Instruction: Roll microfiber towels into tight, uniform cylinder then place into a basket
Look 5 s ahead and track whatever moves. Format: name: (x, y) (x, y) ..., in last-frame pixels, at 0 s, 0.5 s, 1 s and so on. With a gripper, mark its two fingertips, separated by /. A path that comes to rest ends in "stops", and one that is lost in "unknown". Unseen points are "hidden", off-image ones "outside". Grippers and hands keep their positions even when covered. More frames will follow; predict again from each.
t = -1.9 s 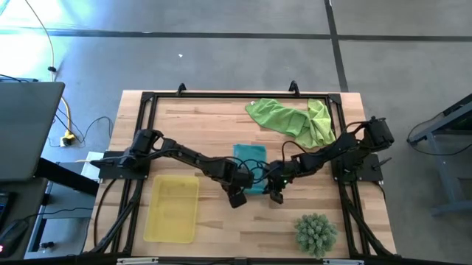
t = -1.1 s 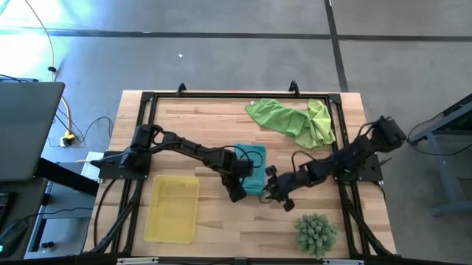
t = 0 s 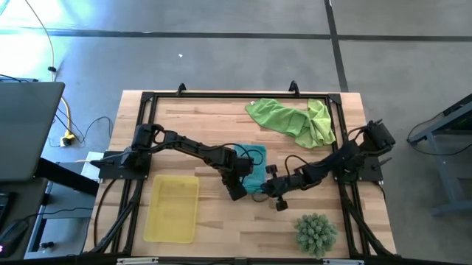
teal microfiber towel: (249, 170) (249, 169) (249, 169) (249, 172) (251, 174) (251, 174) (250, 178) (248, 182) stops
robot's left gripper: (234, 191)/(234, 191) (234, 188)/(234, 189) (231, 177)/(231, 181) (231, 185)/(231, 190) (242, 190)/(242, 197) (241, 187)/(242, 196) (240, 194)/(240, 198) (240, 203)/(240, 204) stops
robot's right gripper: (260, 192)/(260, 191) (261, 188)/(261, 188) (261, 188)/(261, 188) (265, 195)/(265, 195) (265, 196)/(265, 196) (265, 196)/(265, 196) (265, 196)/(265, 196) (266, 199)/(266, 199) (266, 200)/(265, 199) (267, 196)/(265, 191) (268, 206)/(265, 201)

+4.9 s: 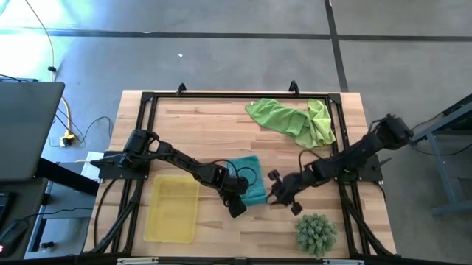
robot's left gripper: (237, 204)/(238, 204) (238, 204)/(238, 204) (238, 203)/(238, 204) (238, 203)/(239, 204) (238, 203)/(239, 204) (239, 205)/(239, 205) (228, 195)/(229, 199) (229, 201)/(230, 206) (238, 196)/(238, 202) stops
robot's right gripper: (270, 203)/(266, 198) (265, 205)/(262, 199) (265, 204)/(261, 196) (265, 207)/(261, 198) (263, 207)/(259, 199) (262, 203)/(260, 195) stops

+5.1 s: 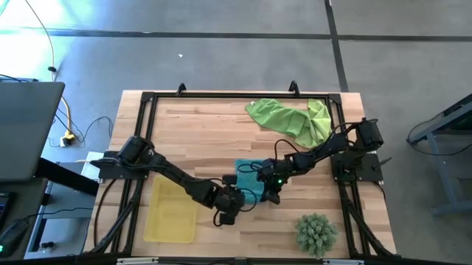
robot's left gripper: (240, 196)/(240, 201) (238, 200)/(238, 202) (238, 214)/(238, 214) (235, 207)/(235, 207) (236, 206)/(236, 206) (236, 206)/(236, 206) (237, 207)/(238, 208) (241, 208)/(242, 209) (235, 196)/(235, 201) (240, 198)/(240, 204) (244, 193)/(243, 200)

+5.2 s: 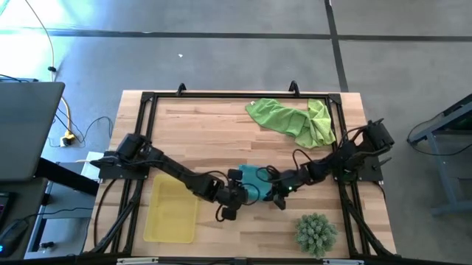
teal microfiber towel: (255, 183) (253, 186) (254, 188) (253, 188) (253, 188) (252, 188) (251, 188) (254, 188) (255, 188) (255, 189) (253, 197)
robot's left gripper: (246, 192)/(244, 199) (243, 198)/(243, 204) (243, 204)/(243, 205) (243, 204)/(243, 205) (243, 204)/(244, 205) (242, 203)/(243, 208) (235, 200)/(235, 207) (242, 198)/(242, 206) (243, 198)/(243, 205) (242, 201)/(242, 205) (238, 213)/(238, 213)

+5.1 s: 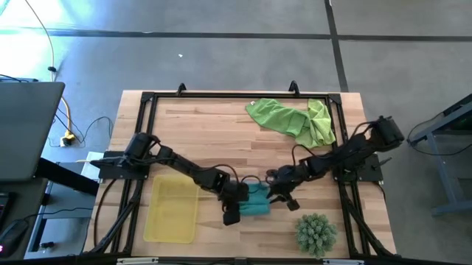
teal microfiber towel: (253, 199) (251, 195) (252, 190) stops
robot's left gripper: (237, 214)/(237, 215) (240, 204)/(240, 205) (242, 200)/(242, 201) (242, 200)/(242, 200) (243, 199)/(243, 200) (242, 199)/(243, 200) (239, 197)/(240, 201) (231, 183)/(231, 188) (237, 196)/(235, 202) (243, 194)/(242, 202) (242, 193)/(241, 199)
robot's right gripper: (269, 203)/(267, 199) (270, 207)/(266, 200) (268, 199)/(264, 192) (269, 203)/(265, 196) (266, 195)/(263, 188) (265, 191)/(264, 187) (265, 190)/(265, 190) (265, 193)/(265, 193) stops

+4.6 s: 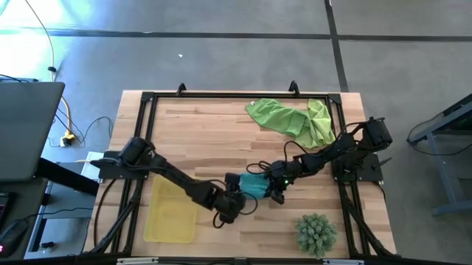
robot's left gripper: (243, 191)/(242, 199) (241, 194)/(241, 200) (242, 201)/(242, 203) (242, 200)/(243, 201) (242, 201)/(243, 203) (233, 189)/(235, 195) (240, 187)/(240, 194) (240, 181)/(239, 189) (235, 192)/(236, 198) stops
robot's right gripper: (266, 196)/(266, 196) (266, 197)/(266, 195) (272, 201)/(268, 194) (269, 199)/(266, 193) (267, 193)/(265, 186) (269, 192)/(269, 192) (269, 193)/(269, 193) (269, 193)/(269, 193) (268, 192)/(267, 189) (270, 193)/(267, 187) (267, 200)/(264, 194)

